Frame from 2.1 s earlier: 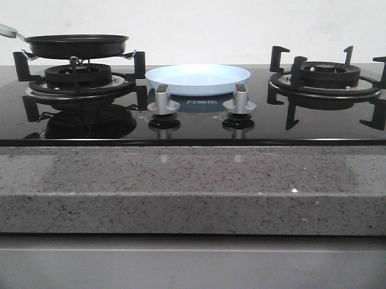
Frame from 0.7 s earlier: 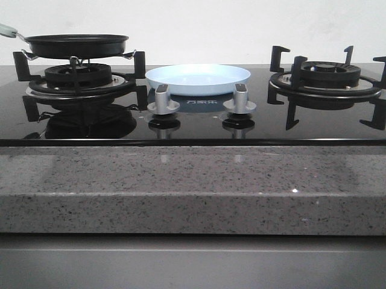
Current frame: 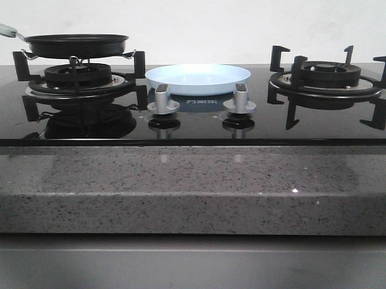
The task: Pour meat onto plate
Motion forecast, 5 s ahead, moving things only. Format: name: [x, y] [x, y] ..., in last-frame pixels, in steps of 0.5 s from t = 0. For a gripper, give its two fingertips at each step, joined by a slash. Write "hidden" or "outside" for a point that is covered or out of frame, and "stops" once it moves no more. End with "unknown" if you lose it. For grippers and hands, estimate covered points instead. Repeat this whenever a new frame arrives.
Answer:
light blue plate: [198, 79] [198, 79] [198, 79] [198, 79] [198, 79] [198, 79] [201, 81] [203, 75] [201, 41] [192, 51] [196, 89]
robot's right gripper: outside outside outside [296, 19]/[326, 25] [254, 47]/[274, 50] [236, 70]/[254, 72] [241, 74]/[247, 75] [241, 73]/[243, 73] [244, 23]/[246, 23] [252, 21]/[254, 22] [251, 61]/[253, 61]

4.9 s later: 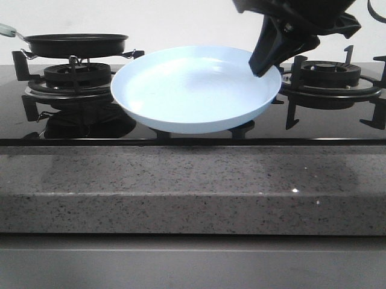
black frying pan: [76, 46] [76, 46] [76, 46] [76, 46] [76, 46] [76, 46] [76, 46] [76, 45] [77, 36] [82, 4] [118, 4]
brown meat slices: hidden hidden hidden hidden hidden hidden hidden hidden [81, 35] [87, 2] [124, 7]

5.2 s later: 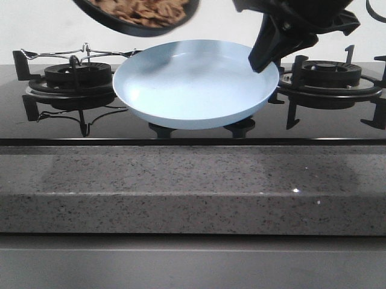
black frying pan: [134, 4] [169, 13] [175, 0] [170, 1] [146, 2] [104, 3] [89, 16] [77, 39] [76, 44] stops
brown meat slices: [141, 10] [171, 34] [190, 94] [191, 96] stops

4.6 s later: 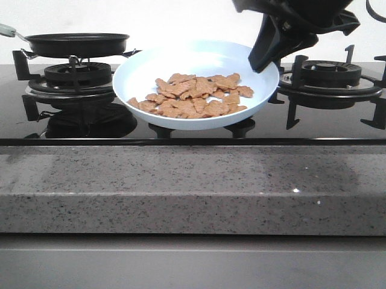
light blue plate: [196, 85] [196, 85] [196, 85] [203, 71] [211, 53] [214, 45] [201, 73] [200, 85] stops
brown meat slices: [192, 98] [192, 98] [192, 98] [201, 81] [211, 60] [216, 49] [202, 76] [200, 87] stops
robot's right gripper: [251, 57]/[253, 58] [251, 57]/[253, 58] [251, 57]/[253, 58] [251, 57]/[253, 58] [254, 48]/[255, 48] [260, 28]/[261, 29] [241, 66]/[242, 67] [233, 57]/[249, 62] outside/[290, 2] outside outside

